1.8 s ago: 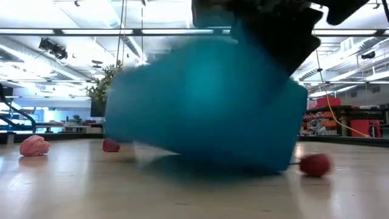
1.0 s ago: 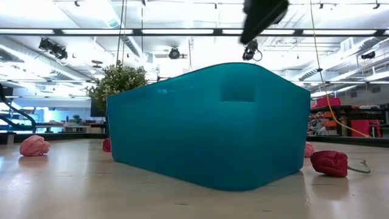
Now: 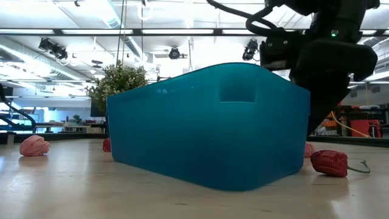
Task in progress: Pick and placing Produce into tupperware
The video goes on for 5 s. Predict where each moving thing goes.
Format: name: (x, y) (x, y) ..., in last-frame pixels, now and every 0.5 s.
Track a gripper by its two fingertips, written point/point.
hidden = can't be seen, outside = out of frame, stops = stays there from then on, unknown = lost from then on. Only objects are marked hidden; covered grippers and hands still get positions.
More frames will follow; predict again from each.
pink wrinkled pepper: (303, 150) (301, 149) (260, 90) (229, 46) hidden hidden hidden hidden hidden hidden hidden
robot's right gripper: (298, 140)/(296, 139) (301, 155)/(300, 153) (263, 106)/(263, 108) (208, 39)/(208, 44) (217, 51)/(218, 68) (252, 85)/(256, 89) (247, 120)/(254, 124) (246, 130)/(253, 134) (246, 133)/(247, 134) (229, 120)/(229, 120) (203, 86)/(203, 86)

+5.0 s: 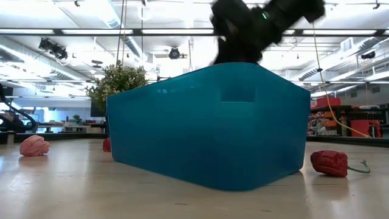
red pepper with stem: (329, 164) (329, 164) (329, 164) (329, 164) (329, 164) (330, 164) (332, 165) (332, 165) (330, 163) (338, 148) (299, 87)
robot's right gripper: (203, 86)/(203, 86) (198, 40)/(198, 40) (249, 74)/(248, 80) (372, 32)/(347, 59) (344, 131)/(319, 138) (341, 165)/(322, 164) (343, 71)/(339, 75) (364, 94)/(337, 109) (355, 176)/(327, 170) (334, 166)/(333, 166) (314, 41)/(314, 42)

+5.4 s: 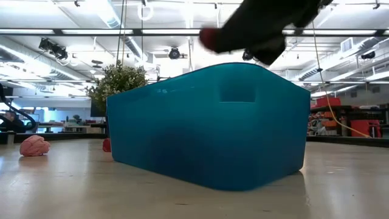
teal plastic container: (208, 126) (208, 126) (208, 126) (208, 126) (208, 126) (208, 126) (235, 126) (260, 127) (250, 127) (227, 128) (203, 128)
pink wrinkled pepper: (35, 146) (35, 146) (35, 146) (35, 146) (37, 146) (60, 142) (116, 101) (168, 70) hidden hidden hidden
robot's left gripper: outside outside (73, 38)/(68, 38) (34, 134)/(12, 139) (37, 146)/(15, 151) (56, 147)/(54, 147) (91, 127)/(90, 127) (145, 63)/(145, 62) (191, 110)/(193, 109) (172, 114)/(172, 116) (149, 51)/(146, 47)
robot's right gripper: (217, 41)/(216, 43) (202, 63)/(200, 75) (203, 63)/(201, 77) (203, 62)/(201, 76) (203, 62)/(201, 76) (203, 62)/(201, 76) outside/(238, 5) outside stops

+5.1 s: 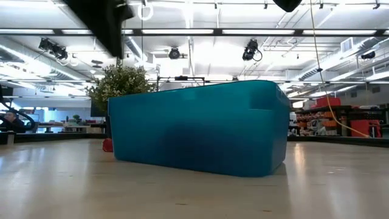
red pepper with stem: (111, 145) (111, 145) (111, 145) (111, 145) (105, 145) (101, 145) (99, 145) (96, 145) (95, 145) (98, 145) hidden
robot's left gripper: (125, 59)/(120, 57) (91, 122)/(82, 125) (110, 135)/(104, 139) (111, 136)/(106, 139) (111, 140)/(107, 143) (109, 153)/(105, 156) (112, 147)/(110, 149) (110, 147)/(104, 150) (81, 145)/(66, 151) (91, 147)/(81, 151) (109, 143)/(109, 143)

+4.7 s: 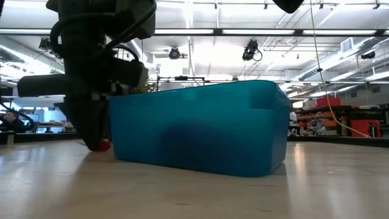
red pepper with stem: (101, 145) hidden (172, 77) hidden hidden hidden hidden hidden hidden hidden hidden
robot's left gripper: (94, 147)/(90, 150) (120, 118)/(120, 118) (166, 86)/(166, 86) (169, 88)/(167, 88) (133, 11)/(131, 13) outside (83, 41)/(86, 36) (115, 11)/(113, 2) (131, 7)/outside (137, 19)/(135, 10) (127, 14)/(123, 5)
robot's right gripper: outside outside outside outside outside outside outside outside outside outside outside/(322, 16)

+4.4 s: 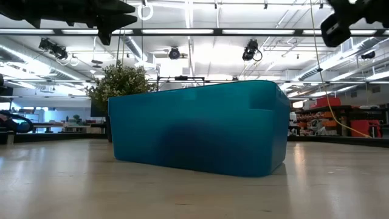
robot's left gripper: (137, 19)/(135, 10) (131, 21)/(127, 12) (113, 25)/(108, 15) (109, 38)/(104, 29) (107, 70)/(102, 63) (104, 83)/(99, 79) stops
robot's right gripper: outside outside/(325, 7) (340, 8)/(322, 25) (335, 20)/(318, 35) (324, 52)/(312, 64) (325, 60)/(314, 71) stops

